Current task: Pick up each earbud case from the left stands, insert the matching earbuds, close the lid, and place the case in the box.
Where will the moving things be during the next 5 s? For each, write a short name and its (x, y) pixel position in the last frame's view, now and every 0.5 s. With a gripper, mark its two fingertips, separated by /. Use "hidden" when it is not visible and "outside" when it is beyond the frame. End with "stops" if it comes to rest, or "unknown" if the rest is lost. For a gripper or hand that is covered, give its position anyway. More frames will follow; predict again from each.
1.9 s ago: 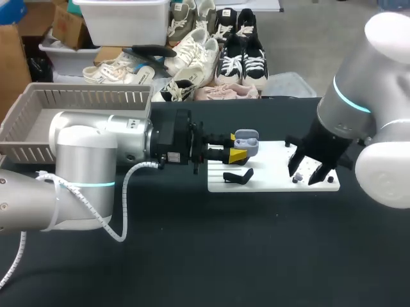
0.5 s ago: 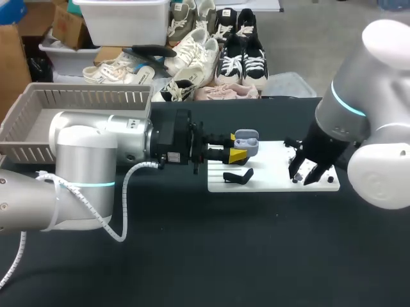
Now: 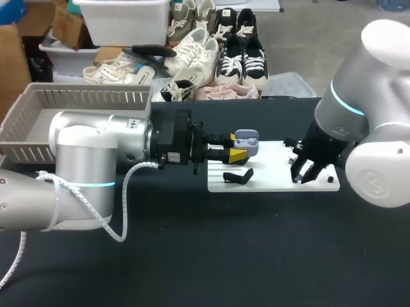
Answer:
lavender earbud: (299, 177) (299, 172) (304, 158) (294, 141) (273, 126) (253, 125) (246, 127) (240, 129) (241, 132) (242, 135) (242, 138)
robot's right gripper: (296, 178)/(302, 180) (297, 172)/(302, 175) (304, 162)/(310, 164) (298, 138)/(305, 139) (267, 126)/(274, 126) (250, 126)/(257, 127) (249, 126)/(256, 126) (236, 129)/(243, 128) (239, 134)/(246, 133) (239, 137)/(246, 137) (238, 138)/(245, 137)

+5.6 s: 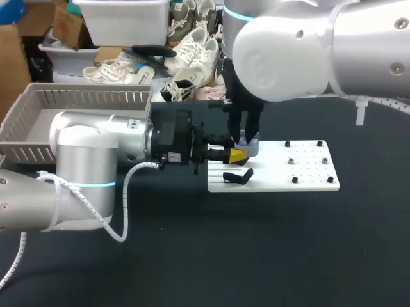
lavender earbud case: (247, 144) (247, 144) (247, 143) (247, 143) (247, 143) (247, 145) (238, 141) (195, 119) (152, 97) (114, 93) (120, 120)
robot's left gripper: (246, 144)/(246, 152) (245, 144)/(245, 152) (245, 144)/(245, 152) (245, 144)/(245, 152) (245, 144)/(245, 152) (245, 144)/(245, 152) (245, 144)/(245, 152) (215, 119)/(216, 127) (149, 96)/(153, 103) (109, 94)/(115, 99) (107, 98)/(117, 105)
robot's right gripper: (239, 142)/(246, 141) (227, 137)/(254, 134) (242, 120)/(284, 119) (250, 131)/(291, 129) (257, 132)/(298, 131) (255, 132)/(298, 132) (261, 114)/(305, 115) (280, 119)/(323, 123) stops

